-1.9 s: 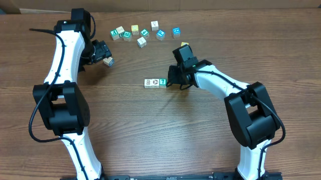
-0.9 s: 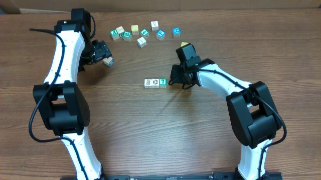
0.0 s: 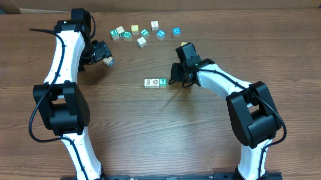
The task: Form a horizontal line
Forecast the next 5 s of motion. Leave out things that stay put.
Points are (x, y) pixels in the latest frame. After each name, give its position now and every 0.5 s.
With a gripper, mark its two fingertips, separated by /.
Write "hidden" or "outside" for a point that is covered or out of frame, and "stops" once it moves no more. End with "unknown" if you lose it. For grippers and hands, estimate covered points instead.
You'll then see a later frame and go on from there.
robot's right gripper: (177, 74)/(177, 74) (177, 74)/(177, 74) (177, 74)/(177, 74) (177, 74)/(177, 74) (177, 74)/(177, 74) (177, 74)/(177, 74) (175, 75)/(180, 75) (176, 35)/(192, 36) (176, 37)/(191, 37) (172, 54)/(172, 54) (166, 64)/(166, 64)

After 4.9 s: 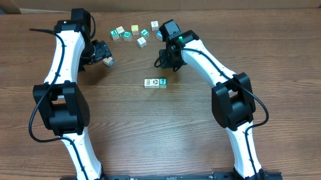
robot's right gripper: (168, 64)/(168, 64) (163, 69)/(163, 69) (163, 72)/(163, 72) (165, 73)/(165, 73) (165, 75)/(166, 75) (165, 76)/(165, 76) (165, 77)/(166, 77) (171, 73)/(172, 72) (173, 78)/(173, 78) (171, 79)/(171, 79) (170, 80)/(170, 80)

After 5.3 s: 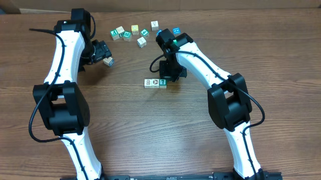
white wooden block with dark picture: hidden hidden hidden hidden hidden hidden (183, 53) (183, 53) (183, 53) (185, 58) (183, 67)
robot's right gripper: (169, 79)/(169, 79) (170, 79)/(170, 79) (171, 81)/(171, 81) (169, 82)/(171, 82) (170, 82)/(171, 82) (169, 82)/(170, 82) (180, 65)/(183, 65) (177, 40)/(191, 42) (178, 49)/(191, 50) (185, 55)/(188, 55) (183, 67)/(186, 67)

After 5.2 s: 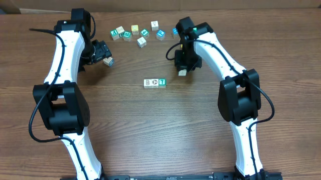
white wooden block with dark picture: (183, 71) (177, 75) (177, 77) (177, 79) (177, 81) stops
robot's right gripper: (181, 70)/(184, 70) (175, 74)/(178, 74) (176, 75)/(179, 75) (175, 76)/(178, 76) (174, 76)/(179, 76) (174, 80)/(181, 80) (173, 77)/(182, 77) (191, 76)/(191, 76) (188, 79)/(188, 79) (187, 82)/(187, 82) (185, 81)/(185, 81)

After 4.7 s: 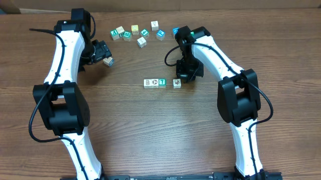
white wooden block with dark picture: (177, 84) (177, 84) (174, 84) (172, 84) stops
robot's right gripper: (186, 81)/(186, 81) (185, 81)/(185, 81) (180, 80)/(180, 80) (178, 82)/(178, 82) (180, 84)/(180, 84) (177, 85)/(177, 85) (176, 84)/(176, 84) (182, 87)/(182, 87) (189, 74)/(189, 74) (191, 74)/(191, 74) (186, 76)/(186, 76)

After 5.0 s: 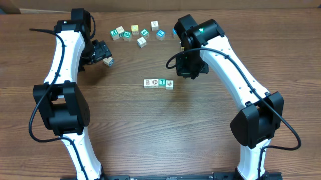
robot's right gripper: (186, 76)/(186, 76) (191, 76)/(191, 76) (205, 66)/(205, 66) (192, 75)/(192, 75) (189, 80)/(189, 80) (188, 79)/(190, 79) (188, 78)/(189, 78) (188, 76)/(188, 76) (190, 79)/(190, 79) (192, 83)/(192, 83) (192, 83)/(192, 83)

